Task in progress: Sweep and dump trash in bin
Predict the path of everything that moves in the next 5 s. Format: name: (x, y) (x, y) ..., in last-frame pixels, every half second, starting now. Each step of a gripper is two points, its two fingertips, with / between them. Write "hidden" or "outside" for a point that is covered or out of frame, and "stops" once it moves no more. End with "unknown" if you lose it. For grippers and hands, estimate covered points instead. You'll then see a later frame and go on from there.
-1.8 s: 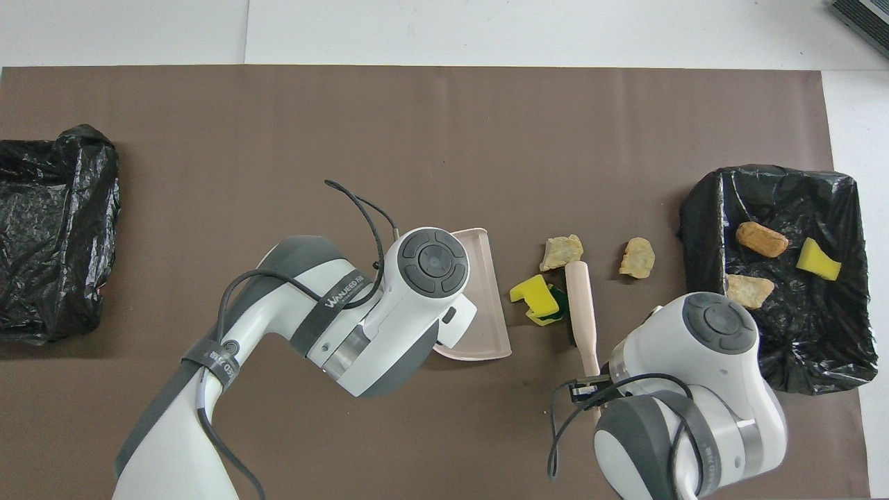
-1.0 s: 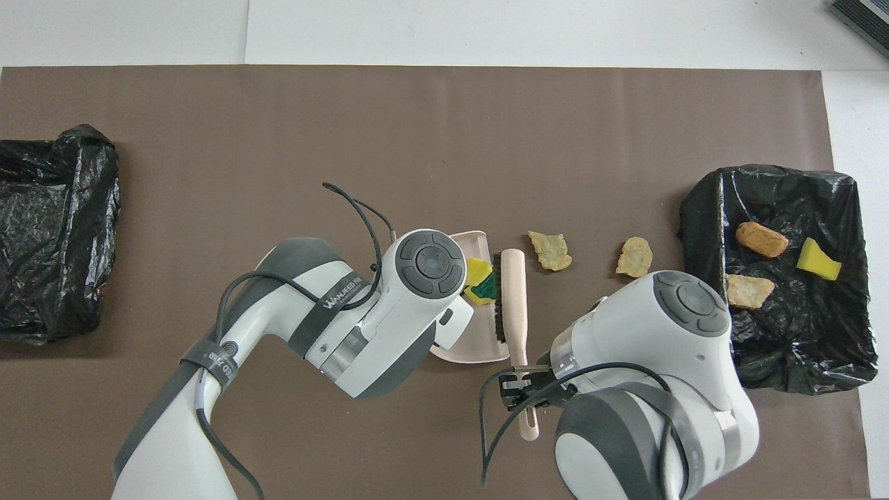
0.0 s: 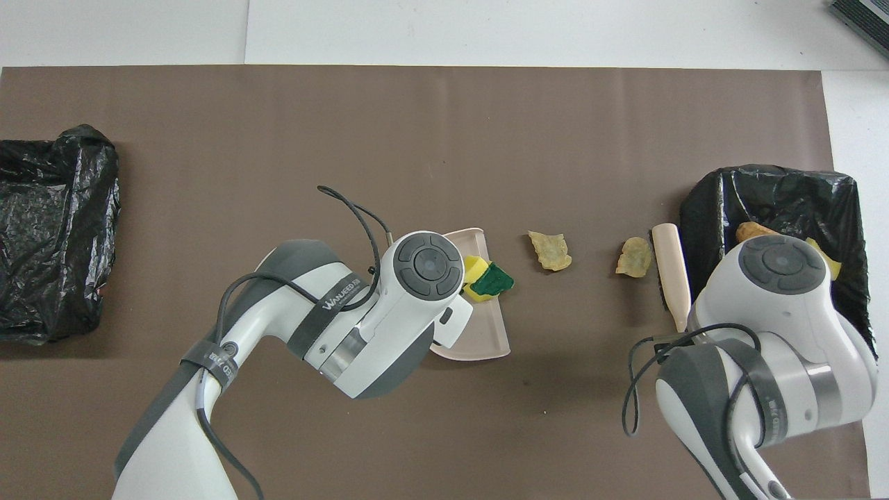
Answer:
pink dustpan: (443, 301) (443, 301) (441, 301) (440, 301) (431, 288) (425, 281) (425, 282) (425, 283) (424, 285) (411, 278) (353, 260)
pink hand brush: (679, 306) (661, 301) (585, 310) (593, 306) (675, 300) (686, 299) (601, 306) (519, 316) (478, 324) (516, 337) (518, 365)
yellow and green sponge block: (468, 269) (468, 269) (466, 270) (465, 271) (455, 263) (449, 257) (449, 257) (429, 259) (414, 260) (391, 251) (325, 236)
green and yellow sponge scrap: (488, 283) (488, 283) (486, 284) (484, 285) (473, 279) (467, 274) (467, 275) (446, 273) (428, 272) (411, 270) (350, 259)
angular bread piece: (550, 250) (550, 250) (535, 248) (502, 247) (495, 246) (495, 246) (495, 246) (461, 245) (436, 244) (419, 237) (365, 218)
rounded bread piece: (635, 257) (635, 257) (615, 251) (625, 248) (626, 247) (626, 247) (556, 250) (484, 253) (450, 261) (434, 260) (381, 244)
robot's left gripper: (390, 319)/(387, 302) (390, 320)/(386, 302) (389, 321)/(385, 303) (389, 321)/(385, 304) (378, 307)/(374, 291) (373, 301)/(368, 285) (373, 302)/(368, 286) (373, 304)/(369, 287) (373, 305)/(369, 288) (359, 294)/(358, 277) (309, 273)/(308, 255)
robot's right gripper: (700, 367)/(683, 368) (656, 362)/(640, 364) (547, 380)/(533, 381) (591, 376)/(575, 377) (715, 360)/(698, 363) (711, 354)/(696, 358) (622, 362)/(607, 364) (524, 373)/(510, 374) (470, 391)/(456, 390) (528, 399)/(513, 399) (537, 431)/(520, 431)

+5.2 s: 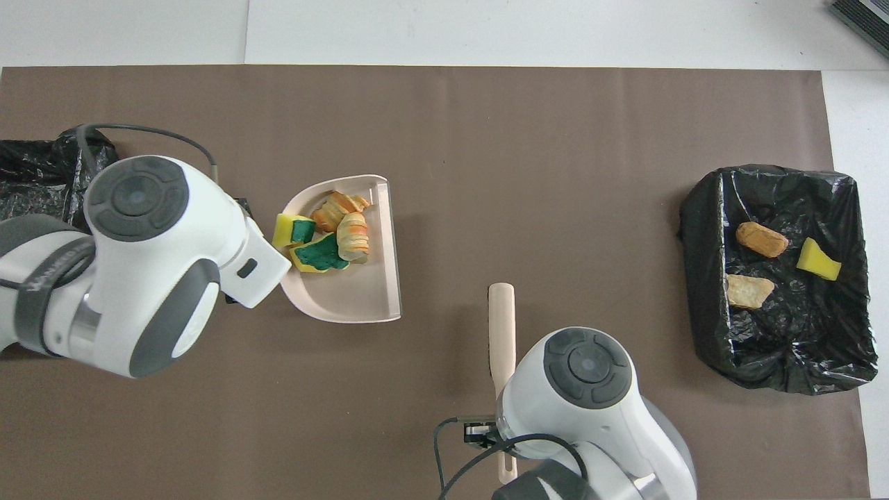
pink dustpan: (324, 253) (172, 234) (23, 231) (0, 239) hidden hidden hidden (108, 190) (201, 187) (329, 184) (412, 193)
pink hand brush: (504, 378) (471, 404) (468, 415) (468, 415) (469, 411) stops
yellow and green sponge block: (293, 231) (132, 215) (2, 210) hidden hidden hidden (13, 294) stops
green and yellow sponge scrap: (320, 254) (166, 242) (17, 242) hidden hidden hidden hidden hidden hidden hidden hidden
angular bread piece: (338, 210) (189, 188) (35, 182) hidden hidden hidden (0, 204) hidden hidden hidden (0, 204)
rounded bread piece: (353, 236) (199, 215) (44, 218) hidden (10, 250) (8, 251) (6, 251) (6, 251) hidden hidden (6, 251)
robot's left gripper: (261, 269)/(260, 250) (85, 259)/(82, 238) outside outside outside outside outside (58, 202)/(57, 181) (231, 226)/(219, 211) (342, 237)/(324, 231) (412, 241)/(394, 239)
robot's right gripper: (518, 443)/(501, 443) (480, 464)/(464, 464) (477, 478)/(461, 478) (477, 479)/(461, 479) (475, 468)/(461, 467) (487, 466)/(452, 464) (498, 440)/(445, 435) (542, 389)/(484, 380) (612, 348)/(549, 340) (720, 293)/(651, 289) (782, 270)/(711, 269)

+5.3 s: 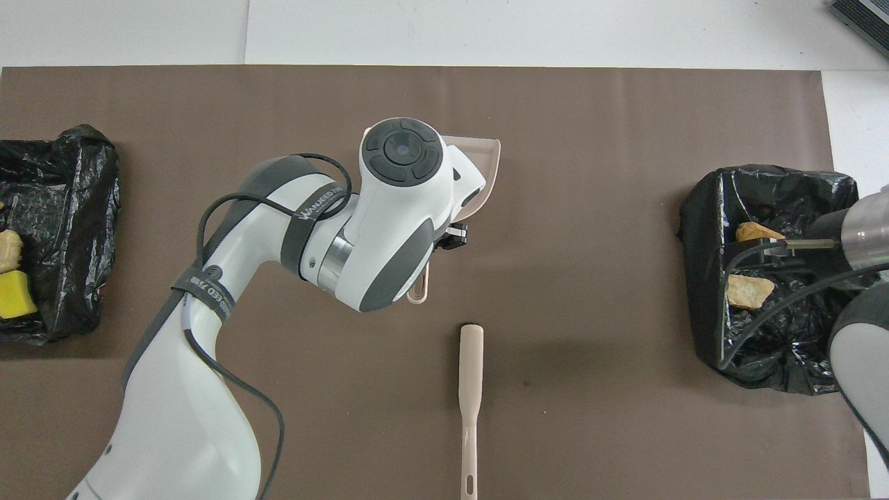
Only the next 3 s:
pink dustpan: (435, 199) (465, 212) (475, 215) stops
robot's left gripper: (447, 250)/(429, 249) (472, 256)/(455, 255) (486, 262)/(460, 261) (433, 242)/(376, 245) (249, 260)/(178, 260) (102, 276)/(14, 269) (80, 260)/outside
robot's right gripper: (825, 257)/(753, 254) (839, 247)/(766, 247) (853, 254)/(779, 257) outside/(817, 270) stops

